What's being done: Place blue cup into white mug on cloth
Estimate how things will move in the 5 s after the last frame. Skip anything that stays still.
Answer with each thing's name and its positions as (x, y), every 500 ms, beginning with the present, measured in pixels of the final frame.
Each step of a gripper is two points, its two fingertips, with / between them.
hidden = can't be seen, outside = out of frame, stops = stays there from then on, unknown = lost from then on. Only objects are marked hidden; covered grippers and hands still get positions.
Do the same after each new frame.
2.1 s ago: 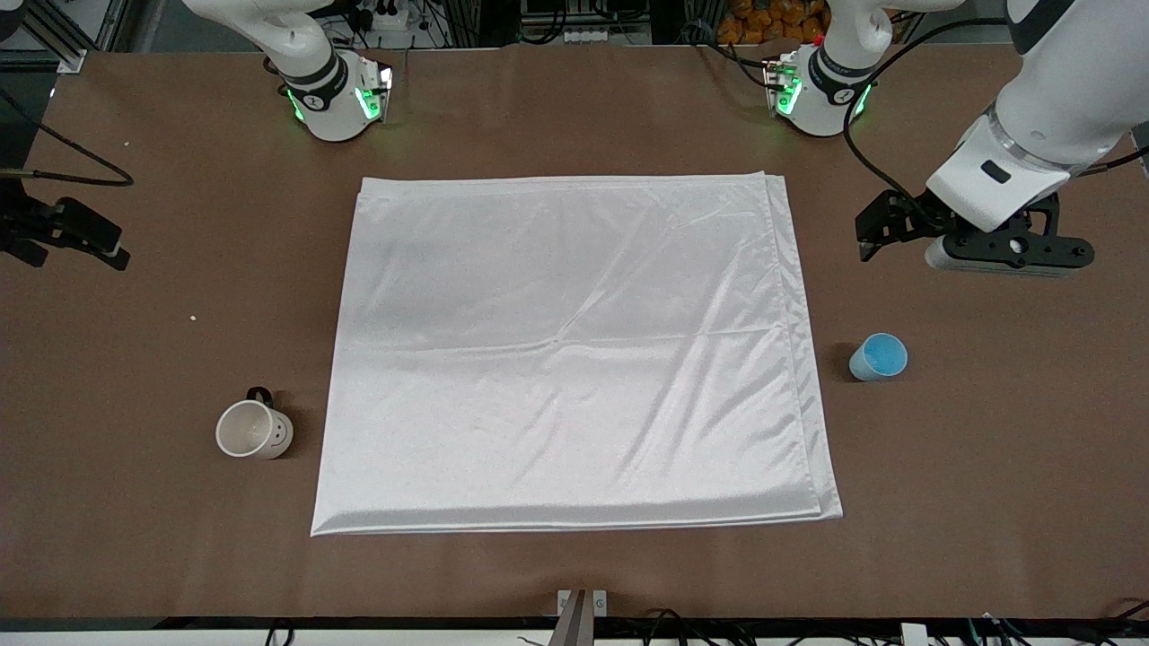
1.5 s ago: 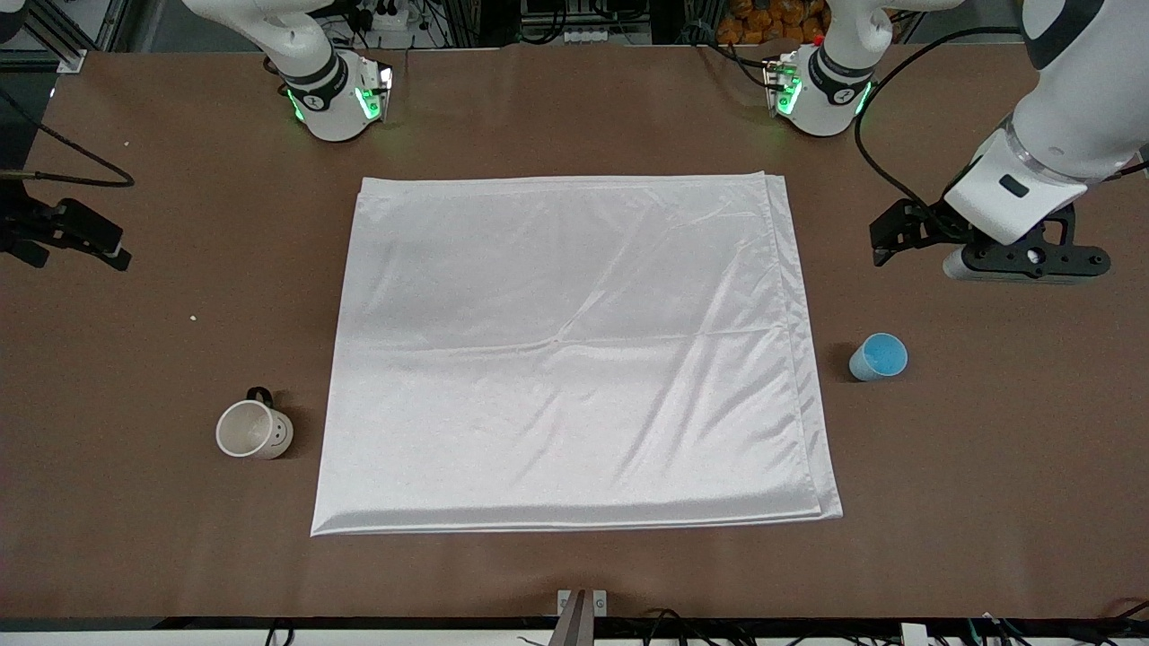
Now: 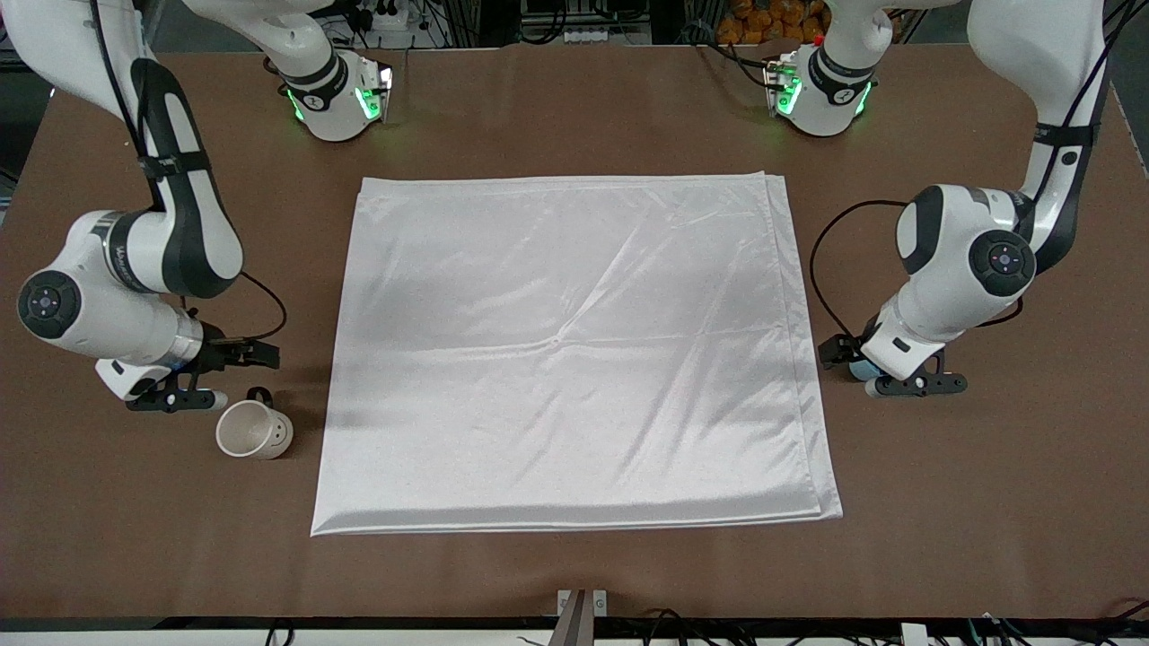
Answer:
white mug: (253, 427) (253, 427) (256, 434) (296, 440) (357, 443) (482, 410) (538, 394) (573, 384) (587, 380) stops
blue cup: (878, 357) hidden hidden hidden (869, 370) (867, 373) (876, 365) (888, 354) (886, 348) (860, 342) (793, 327)
robot's left gripper: (828, 365)/(879, 363) (831, 371)/(880, 368) (830, 371)/(878, 367) (834, 368)/(855, 367) (847, 369)/(852, 368) (847, 371)/(852, 371) (863, 368)/(868, 368) (882, 348)/(888, 348) (872, 339)/(878, 340) (840, 333)/(847, 333) (777, 315)/(784, 316)
robot's right gripper: (224, 364)/(274, 362) (245, 389)/(290, 387) (263, 399)/(279, 398) (267, 412)/(273, 412) (341, 414)/(347, 413) (484, 374)/(490, 373) (566, 350)/(572, 349) (587, 349)/(593, 347) (570, 357)/(608, 347) (526, 357)/(578, 348) (357, 314)/(421, 314)

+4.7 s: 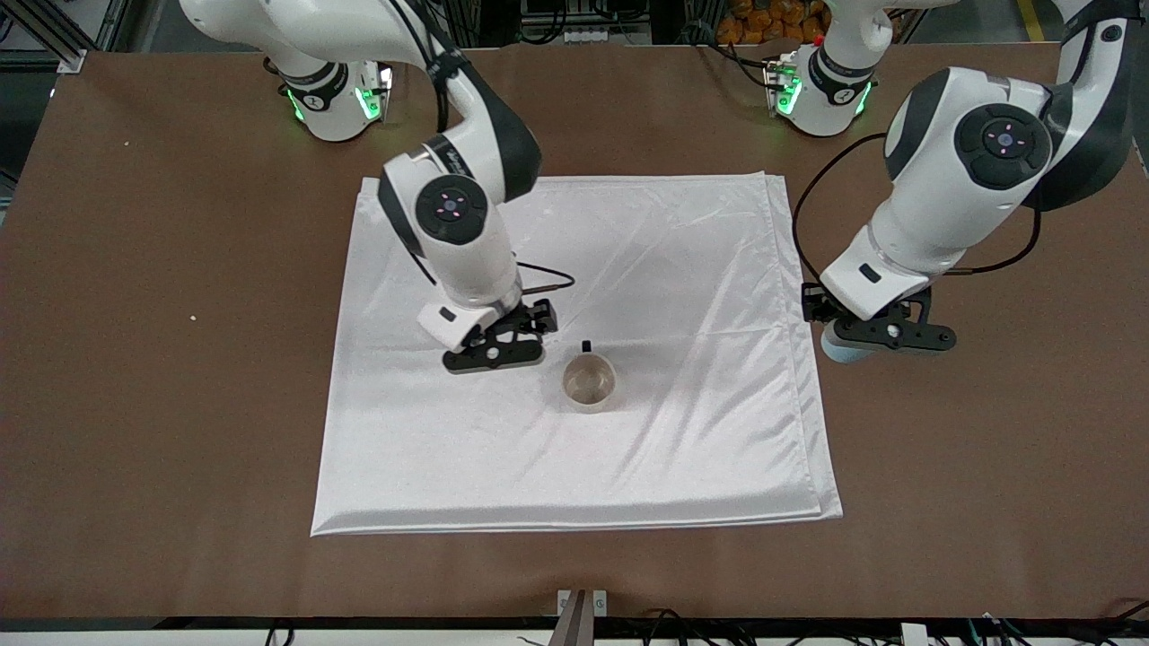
blue cup: (846, 339) (758, 319) (691, 312) (619, 318) (605, 343) (594, 365) (592, 374) (590, 378) stops
robot's left gripper: (824, 329)/(831, 330) (736, 304)/(742, 306) (656, 299)/(662, 301) (591, 308)/(596, 310) (575, 333)/(580, 335) (565, 350)/(570, 352) (567, 361)/(572, 363) (567, 361)/(572, 362) (551, 353)/(580, 362) (544, 342)/(596, 358) (572, 287)/(634, 300)
robot's right gripper: (479, 345)/(535, 338) (263, 299)/(332, 300) (108, 296)/(180, 298) (94, 305)/(166, 304) stops

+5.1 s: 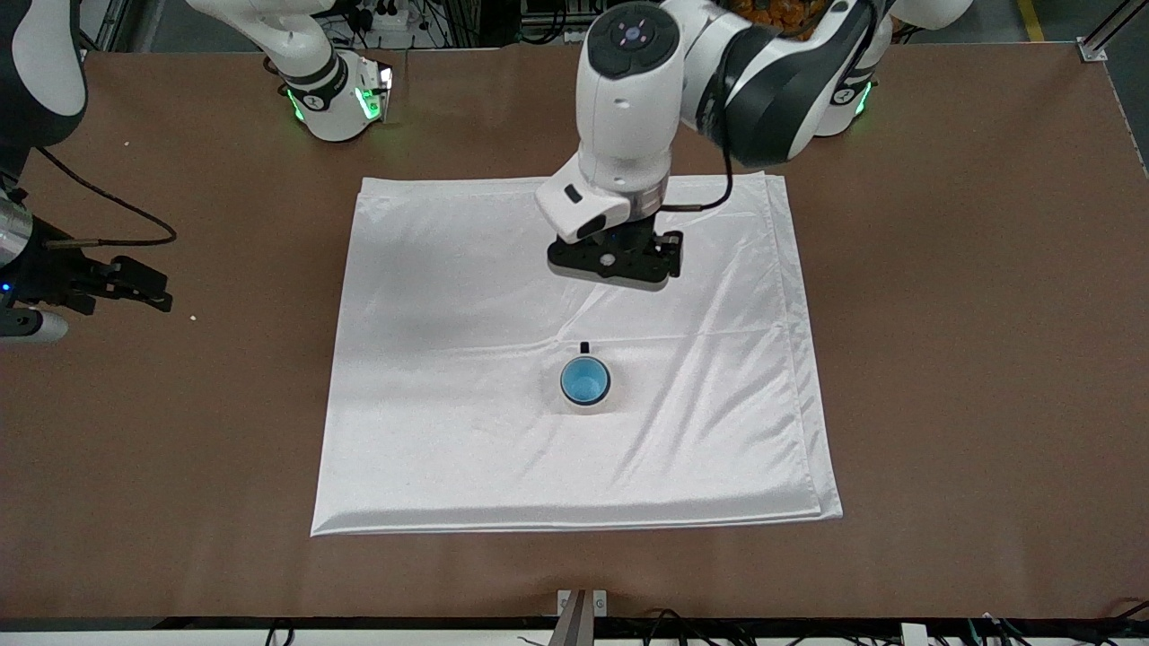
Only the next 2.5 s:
robot's left gripper: (583, 273)/(648, 284) (670, 228)/(744, 234) (761, 215)/(836, 217) (849, 231)/(925, 232) (896, 236)/(968, 235) (920, 241)/(992, 245)

